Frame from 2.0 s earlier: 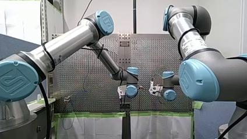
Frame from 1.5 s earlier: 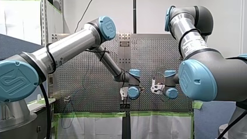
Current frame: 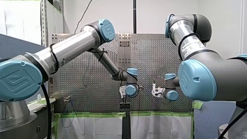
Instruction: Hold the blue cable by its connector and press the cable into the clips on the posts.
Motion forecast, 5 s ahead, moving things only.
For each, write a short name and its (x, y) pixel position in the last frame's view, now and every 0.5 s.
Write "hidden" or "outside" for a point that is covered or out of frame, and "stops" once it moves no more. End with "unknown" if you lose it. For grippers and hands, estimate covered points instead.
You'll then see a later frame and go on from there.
robot's left gripper: (137, 87) (137, 88) (135, 86) (135, 86) (135, 87) (134, 89) (137, 85) (140, 85) (140, 88) (142, 89) (143, 89)
robot's right gripper: (160, 91) (160, 89) (160, 87) stops

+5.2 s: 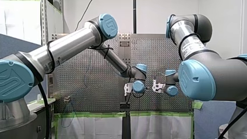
robot's left gripper: (142, 89) (143, 89) (143, 90) (142, 83) (139, 75) (135, 66) (130, 62) (124, 60) (117, 62) (112, 79) (106, 85)
robot's right gripper: (160, 87) (160, 87) (161, 87) (161, 87) (161, 87) (161, 87) (161, 87) (161, 87) (162, 88) (164, 85) (165, 78)

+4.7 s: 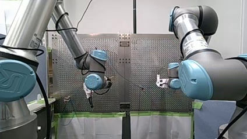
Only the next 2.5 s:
robot's right gripper: (165, 83) (165, 78) stops

